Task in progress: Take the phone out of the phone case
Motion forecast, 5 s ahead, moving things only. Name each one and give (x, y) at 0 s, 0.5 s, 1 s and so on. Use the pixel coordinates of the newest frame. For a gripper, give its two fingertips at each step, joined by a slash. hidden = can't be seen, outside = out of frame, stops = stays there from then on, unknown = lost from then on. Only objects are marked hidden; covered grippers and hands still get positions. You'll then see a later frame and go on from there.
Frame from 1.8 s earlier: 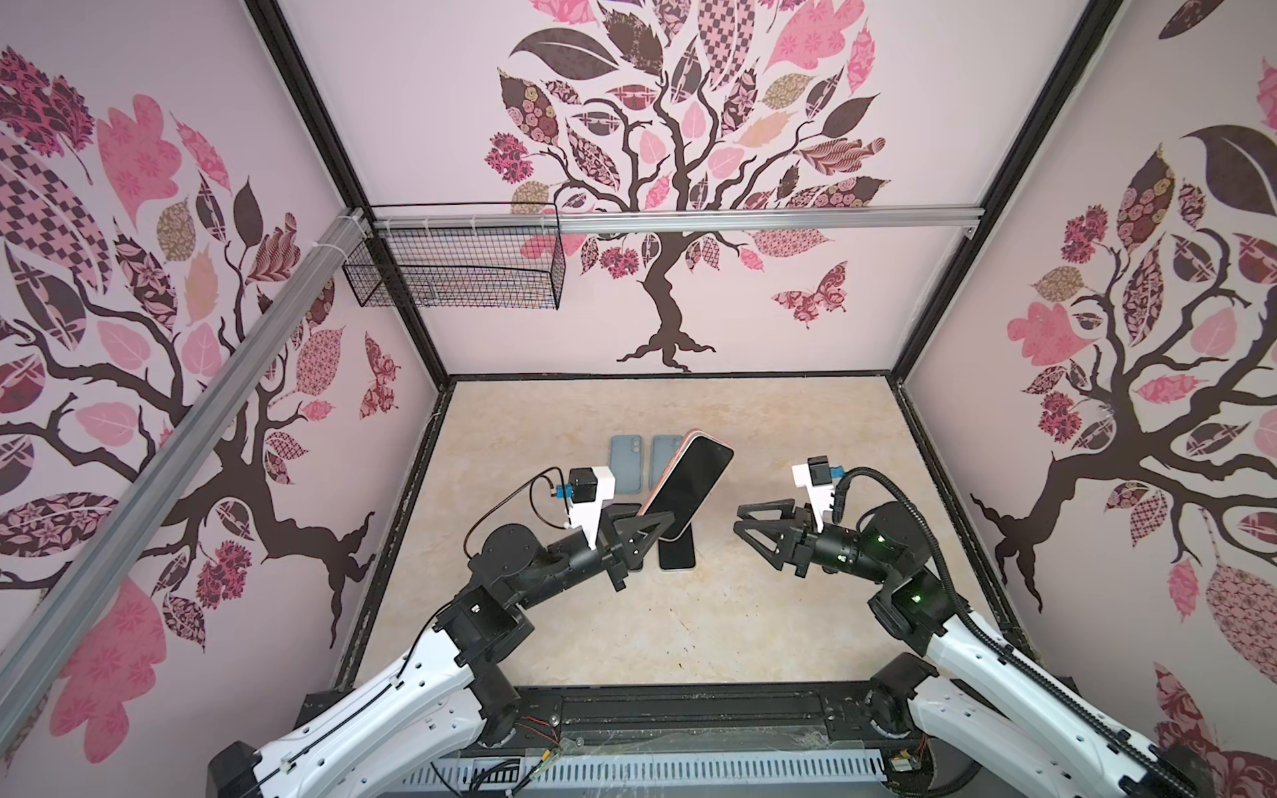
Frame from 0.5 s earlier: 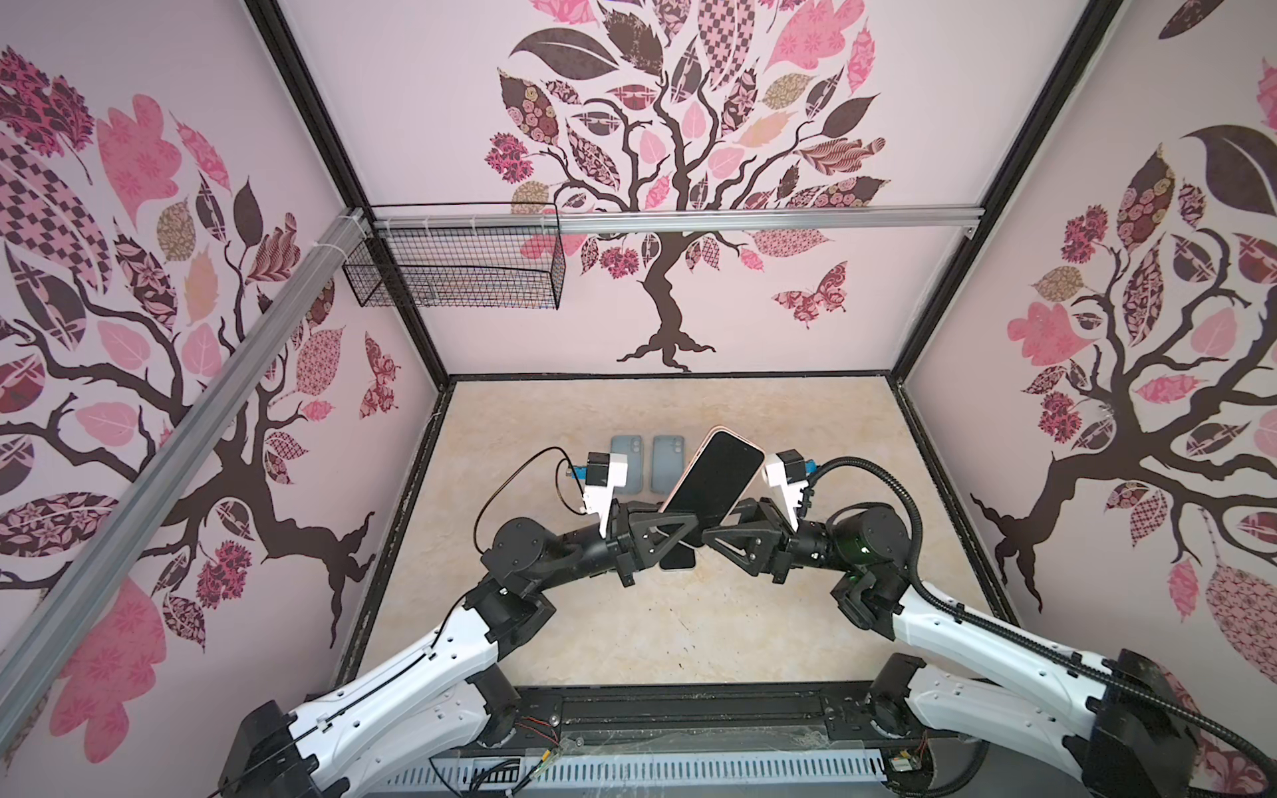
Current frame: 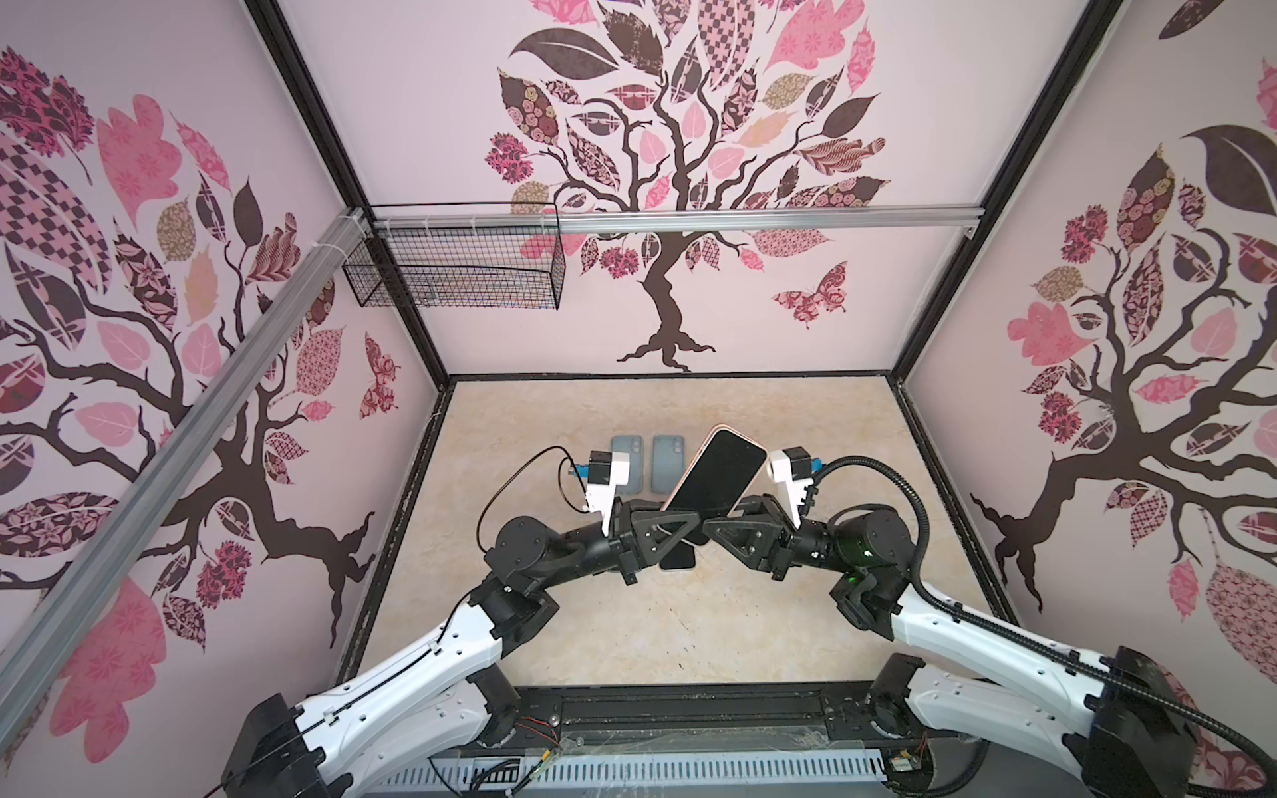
black smartphone: (714, 485) (712, 487) (740, 479) (716, 517) (718, 523) stops
pink phone case: (712, 485) (712, 487) (740, 477) (718, 515) (718, 521) stops
robot's left gripper: (699, 516)/(700, 519) (697, 517)/(699, 522) (644, 475)/(671, 514) (675, 478)/(696, 527) (696, 503)/(707, 540) (699, 503)/(709, 538) (703, 504)/(712, 538) (694, 491)/(707, 525) (702, 495)/(713, 526) stops
robot's right gripper: (704, 527)/(699, 516) (703, 523)/(702, 519) (728, 511)/(730, 507) (718, 543)/(720, 538) (718, 548)/(720, 542) stops

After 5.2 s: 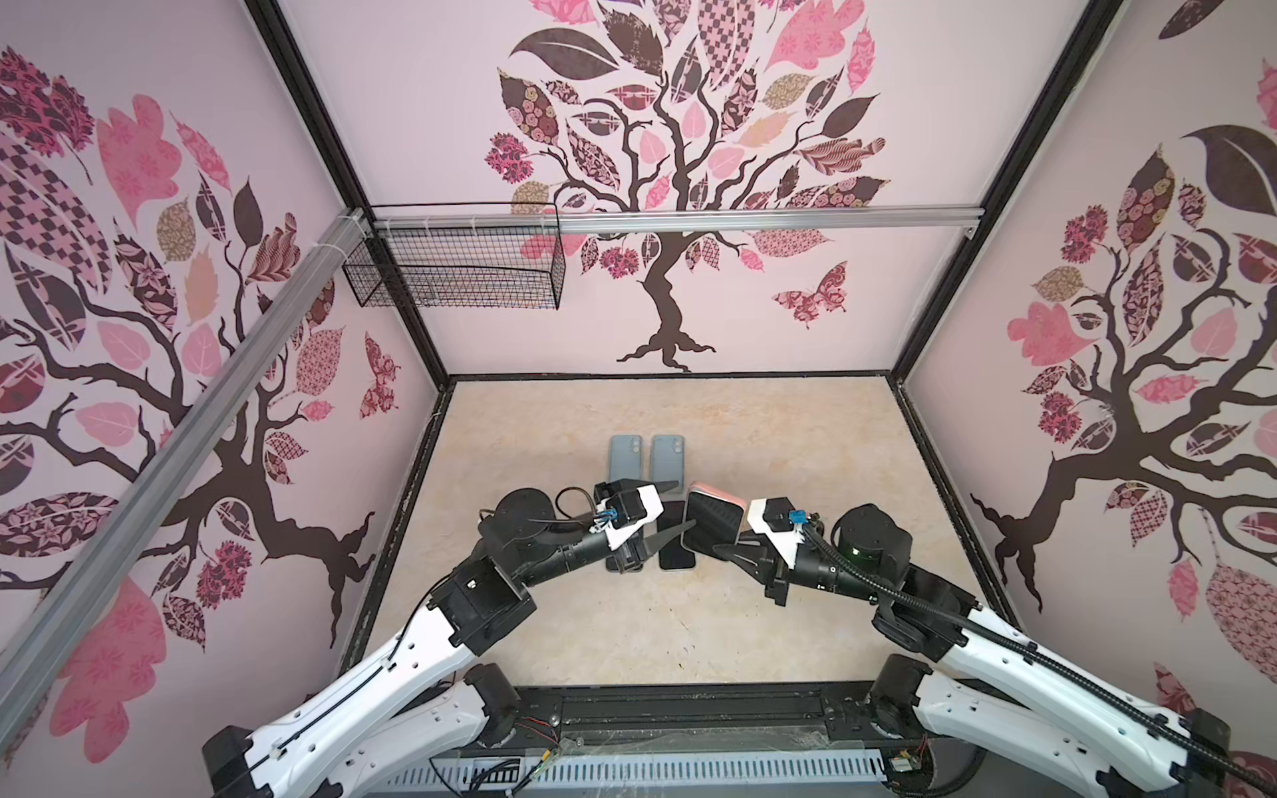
black smartphone: (712, 525) (708, 525) (708, 525) (704, 525) (704, 536) (704, 547) stops
robot's left gripper: (681, 487)/(696, 523) (686, 491)/(698, 525) (688, 493)/(699, 526) (690, 493)/(700, 522) (695, 502)/(702, 524) (700, 521)/(704, 538) (710, 530)/(712, 554) (711, 529)/(712, 561) (713, 537)/(714, 561) (712, 542)/(712, 552) (706, 554)/(706, 559)

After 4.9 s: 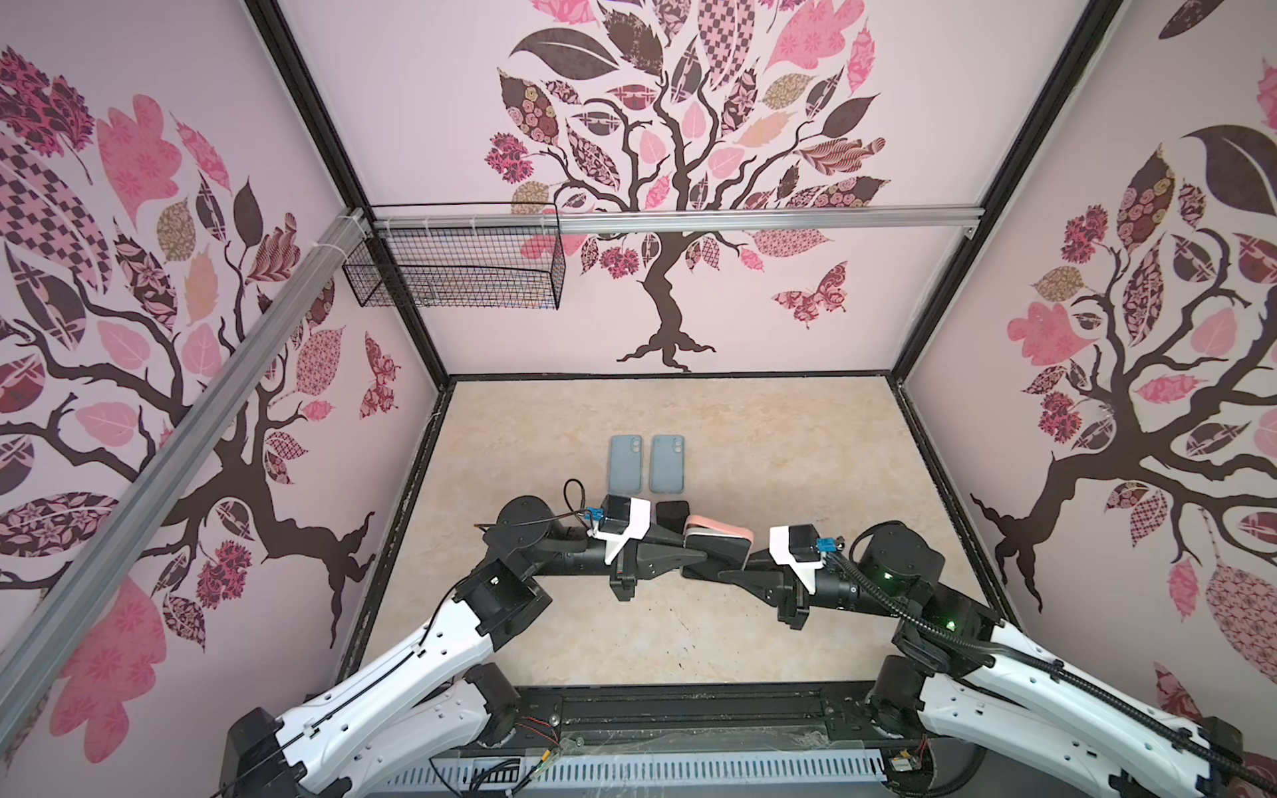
black smartphone: (716, 553) (688, 543) (688, 559) (688, 562) (687, 564) (686, 567) (687, 568) (688, 561) (689, 546) (704, 533) (714, 524)
pink phone case: (718, 549) (688, 539) (688, 555) (688, 558) (688, 560) (688, 562) (690, 561) (705, 547) (756, 513) (781, 510) (791, 512)
robot's left gripper: (707, 553)/(707, 558) (686, 541)/(688, 545) (682, 560)/(683, 564) (686, 566)/(686, 570) (684, 566)/(684, 570) (682, 570)/(682, 574) (680, 569)/(680, 573) (686, 564)/(686, 569) (693, 543)/(693, 547) (704, 541)/(706, 542) (707, 515)/(709, 515)
robot's right gripper: (720, 570)/(721, 562) (719, 537)/(730, 515) (704, 536)/(714, 513) (690, 559)/(697, 535) (692, 549)/(702, 527) (701, 558)/(708, 534) (699, 554)/(703, 541) (715, 532)/(718, 528) (790, 502)/(793, 502) (820, 506)/(824, 507) (824, 521)/(827, 521)

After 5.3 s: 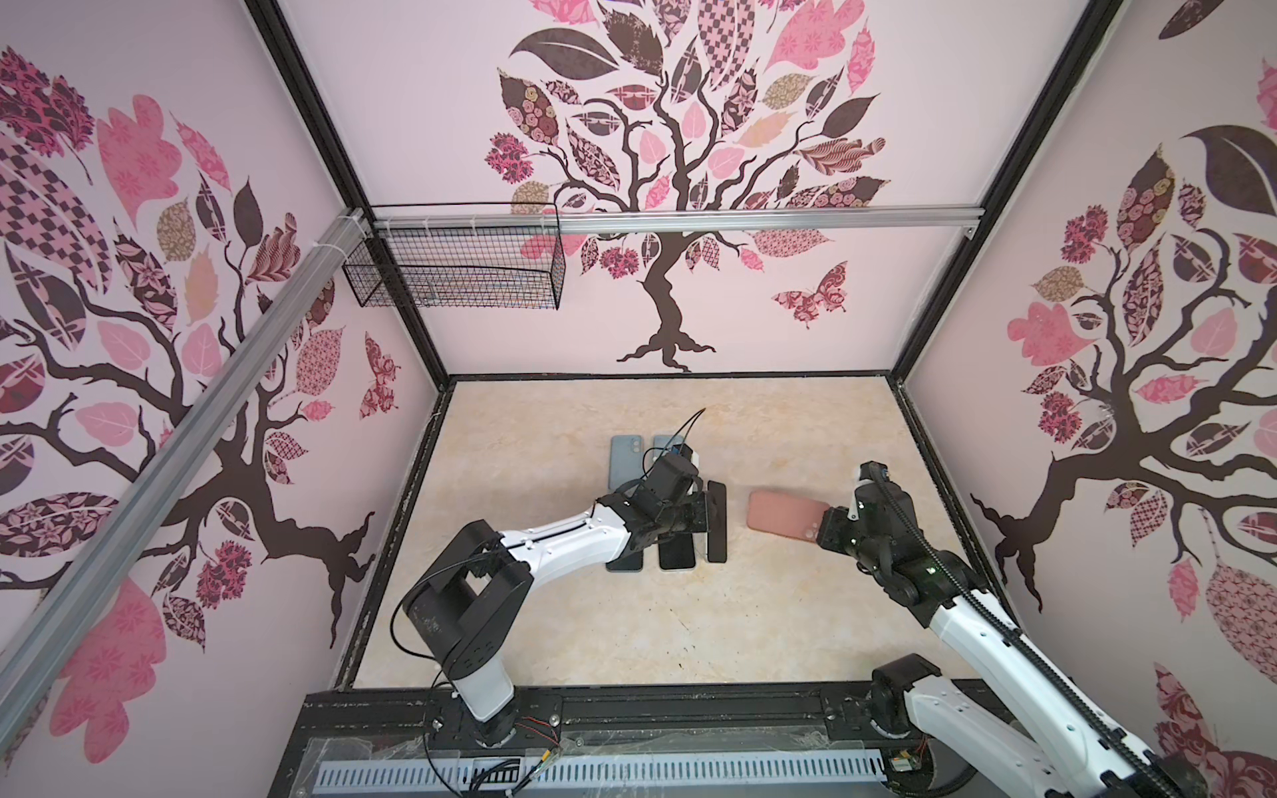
pink phone case: (788, 515) (788, 519) (792, 519) (782, 519) (778, 520) (774, 522) (774, 523) (778, 523) (780, 522) (780, 511) (756, 513)
robot's left gripper: (712, 510)/(714, 510) (714, 507)/(716, 506) (716, 505)/(718, 504) (717, 513)/(719, 512) (716, 513)/(718, 512) (715, 513)/(717, 512) (711, 515)/(718, 511) (708, 519)/(718, 514) (707, 524)/(717, 519) (700, 519)/(711, 515) (698, 475)/(720, 485)
robot's right gripper: (826, 515)/(828, 515) (825, 523)/(827, 524) (827, 522)/(829, 523) (818, 521)/(820, 522) (814, 522)/(816, 523) (808, 525)/(810, 526) (810, 526)/(812, 527) (815, 526)/(817, 527) (819, 525)/(821, 526) (825, 523)/(827, 524) (792, 498)/(794, 498)

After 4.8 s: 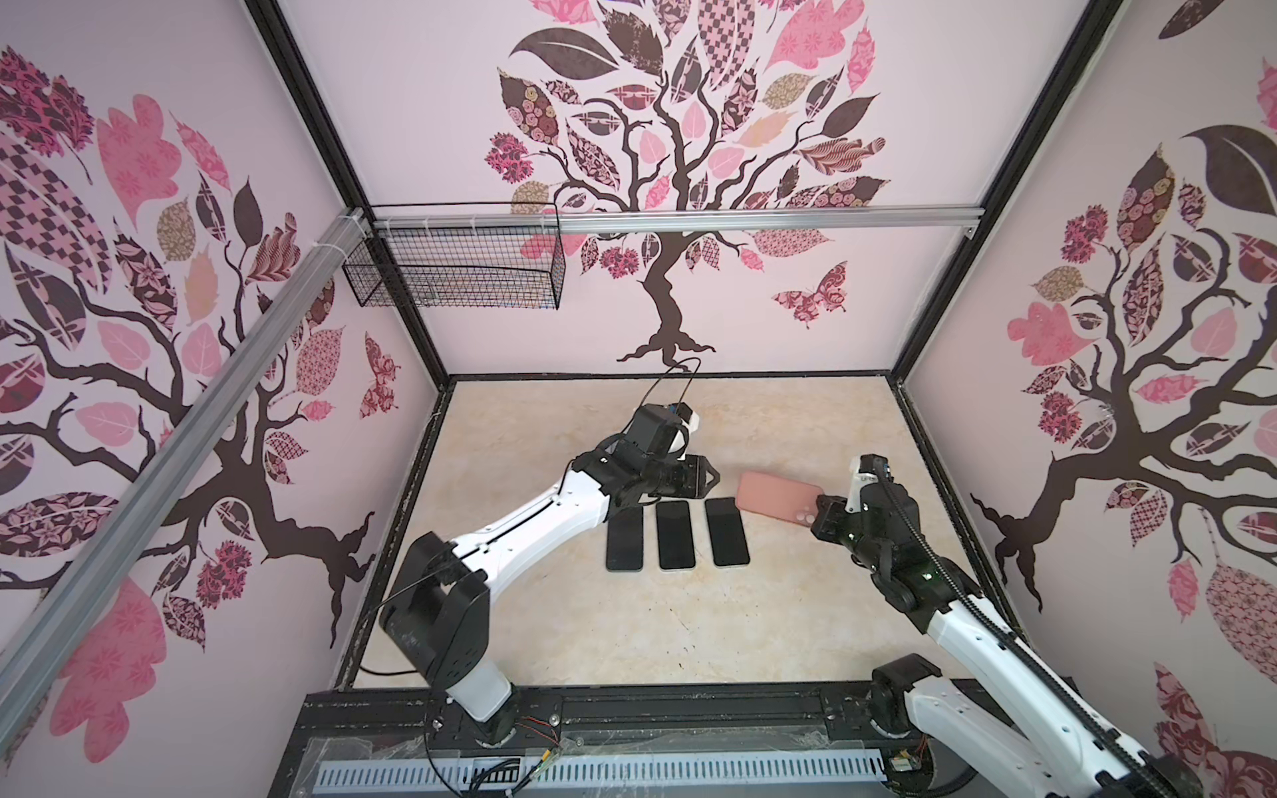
pink phone case: (778, 499) (712, 543) (708, 567) (708, 567) (708, 565) (710, 547) (712, 514) (714, 479) (720, 465) stops
robot's left gripper: (702, 478)/(719, 479) (696, 488)/(717, 511) (700, 508)/(716, 531) (706, 529)/(716, 548) (707, 539)/(708, 542) (705, 527)/(705, 527) (695, 490)/(696, 491) (696, 464)/(697, 464) (699, 449)/(700, 449) stops
robot's right gripper: (817, 499)/(819, 500) (750, 520)/(751, 519) (743, 540)/(744, 540) (742, 539)/(743, 538) (741, 539)/(742, 539) (740, 522)/(766, 516) (787, 504)/(833, 518) (778, 494)/(822, 512) (760, 472)/(794, 485) stops

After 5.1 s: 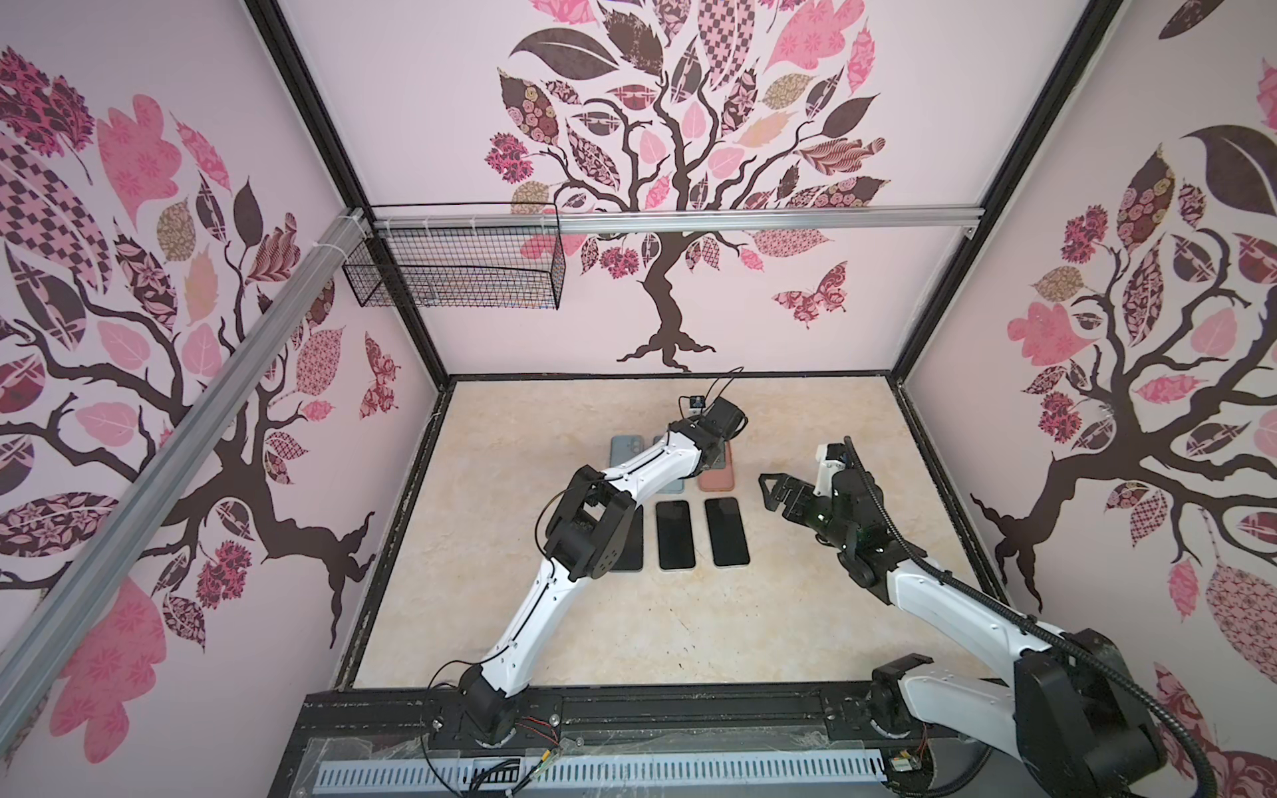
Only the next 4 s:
robot's left gripper: (694, 451)/(695, 451) (694, 451)/(695, 451) (692, 449)/(697, 448) (660, 419)/(685, 417) (536, 473)/(589, 469) (475, 492)/(529, 481) (491, 492)/(541, 487) (489, 489)/(537, 483) (483, 482)/(530, 474)
robot's right gripper: (761, 477)/(796, 490) (759, 479)/(795, 492) (759, 481)/(795, 494) (774, 475)/(811, 489) (822, 496)/(871, 510) (807, 497)/(858, 500) (811, 483)/(861, 486) stops

